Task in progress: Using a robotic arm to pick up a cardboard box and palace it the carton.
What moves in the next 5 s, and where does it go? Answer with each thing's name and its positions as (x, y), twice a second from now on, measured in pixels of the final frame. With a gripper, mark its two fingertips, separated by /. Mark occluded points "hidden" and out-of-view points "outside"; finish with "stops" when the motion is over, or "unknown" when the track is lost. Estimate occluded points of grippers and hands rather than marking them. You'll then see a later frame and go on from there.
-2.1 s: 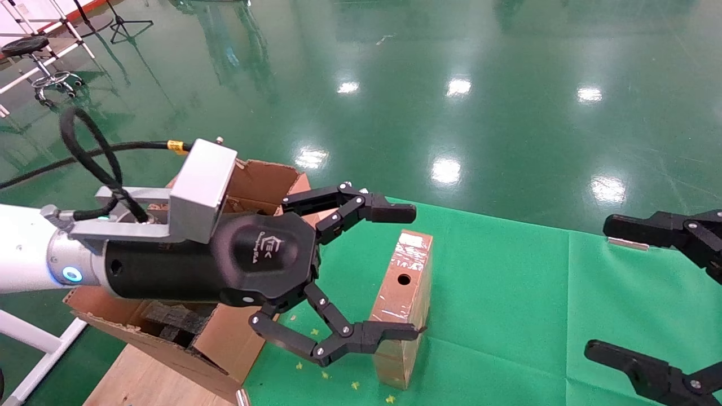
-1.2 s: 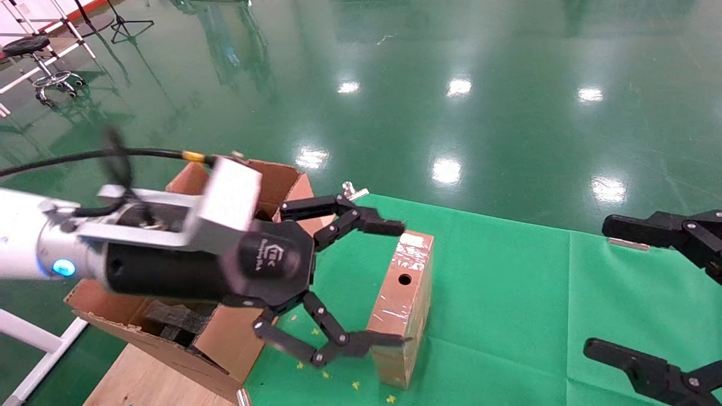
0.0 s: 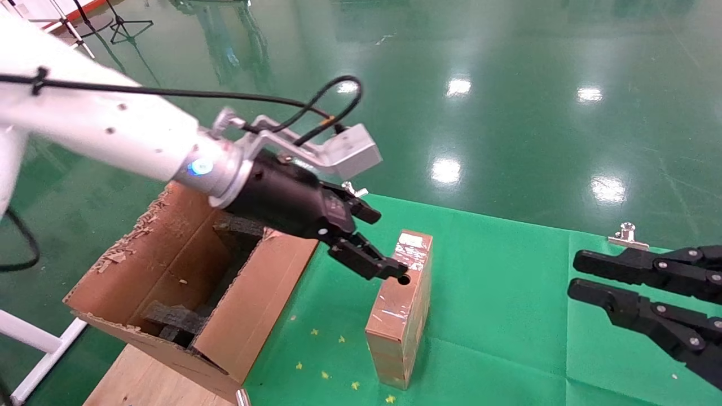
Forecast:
small brown cardboard box: (400, 308) (400, 308) (400, 308) (399, 308) (398, 310) (396, 312) (354, 259) (250, 151) (156, 207) (160, 245) (169, 254)
left gripper: (379, 217)/(407, 271) (386, 253)/(420, 301) (396, 265)/(422, 310) (403, 275)/(424, 316) (399, 275)/(420, 311) (395, 275)/(417, 307) (343, 225)/(362, 248) (234, 121)/(252, 138) (136, 175)/(155, 190) (138, 210)/(157, 223) (157, 229)/(177, 242)
right gripper: (575, 262)/(570, 289) (573, 273)/(572, 279) (573, 273)/(572, 279) (575, 270)/(572, 283) (583, 253)/(574, 304) (591, 237)/(575, 325) (602, 227)/(584, 343) (606, 226)/(587, 349) stops

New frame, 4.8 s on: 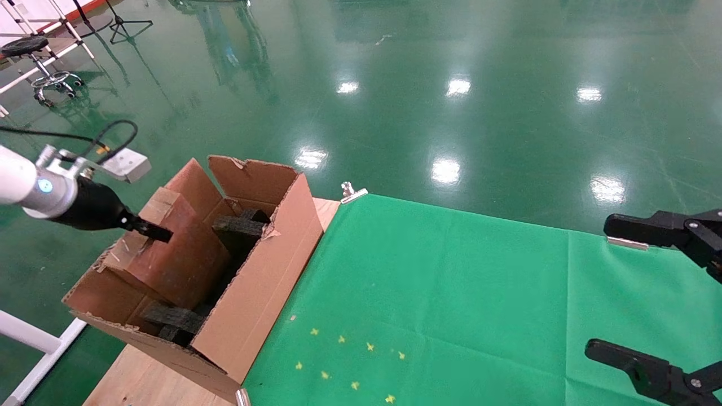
small brown cardboard box: (167, 253) (173, 257) (197, 278) (212, 290) stops
left gripper: (152, 224)/(171, 237) (165, 237)/(185, 250) (162, 235)/(182, 248) (162, 235)/(183, 247) (201, 143)/(237, 167) (203, 145)/(238, 169) (277, 158)/(307, 190) (341, 171)/(365, 216) (380, 186)/(399, 257) (403, 206)/(414, 311) (416, 216)/(423, 339)

